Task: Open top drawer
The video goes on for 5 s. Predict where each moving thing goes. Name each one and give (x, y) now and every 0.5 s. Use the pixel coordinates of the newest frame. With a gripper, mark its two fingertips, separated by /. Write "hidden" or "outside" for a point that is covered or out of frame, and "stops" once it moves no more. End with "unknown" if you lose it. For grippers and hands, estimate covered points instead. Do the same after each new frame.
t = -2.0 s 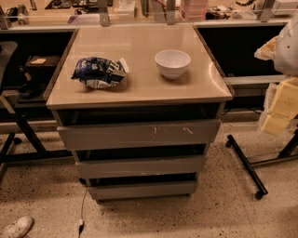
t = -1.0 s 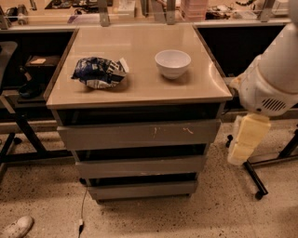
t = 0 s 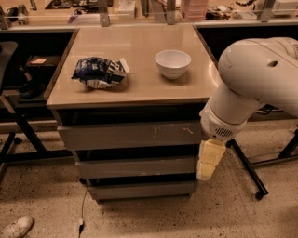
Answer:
robot gripper with yellow fingers: (203, 178)/(201, 166) (189, 179)/(188, 168) (175, 174)/(174, 164) (171, 167)/(170, 158) (167, 160)/(166, 151) (166, 160)/(166, 151) (166, 164)/(165, 155) (166, 159)/(165, 151) (166, 155)/(166, 146) (167, 152)/(167, 145) (169, 150)/(168, 144)

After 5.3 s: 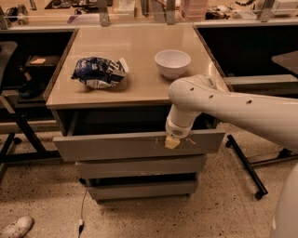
gray top drawer: (139, 134) (139, 136) (138, 139) (139, 143) (138, 147) (139, 149) (140, 152) (139, 153) (139, 152) (140, 155) (140, 156)
robot gripper with yellow fingers: (169, 148)/(169, 143) (170, 151)/(170, 146) (170, 157)/(169, 151) (172, 164)/(172, 158) (174, 172)/(174, 166) (176, 177)/(176, 171) (179, 182)/(178, 176) (179, 183)/(178, 177) (178, 183)/(178, 176) (180, 186)/(180, 180) (181, 189)/(181, 182)

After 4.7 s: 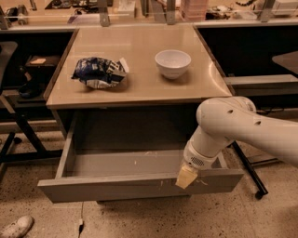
gray top drawer: (140, 155) (140, 156) (140, 159) (140, 159) (141, 160) (140, 162) (140, 164) (140, 166) (140, 166) (140, 168) (140, 170)
robot gripper with yellow fingers: (181, 187)/(180, 181) (181, 189)/(181, 183) (183, 194)/(183, 188) (183, 195)/(183, 189) (184, 197)/(184, 191) (185, 201)/(185, 195) (186, 206)/(186, 199) (187, 209)/(186, 202) (188, 210)/(187, 203) (188, 213)/(188, 206) (190, 217)/(189, 210)

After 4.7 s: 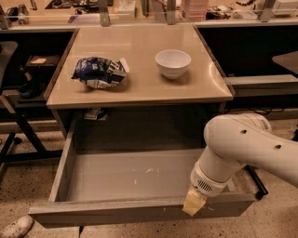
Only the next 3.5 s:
robot gripper with yellow fingers: (189, 214)/(188, 207) (191, 218)/(190, 211) (191, 219)/(190, 212) (191, 219)/(190, 212) (191, 219)/(190, 212) (195, 218)/(194, 211) (199, 214)/(198, 208) (203, 210)/(201, 205)

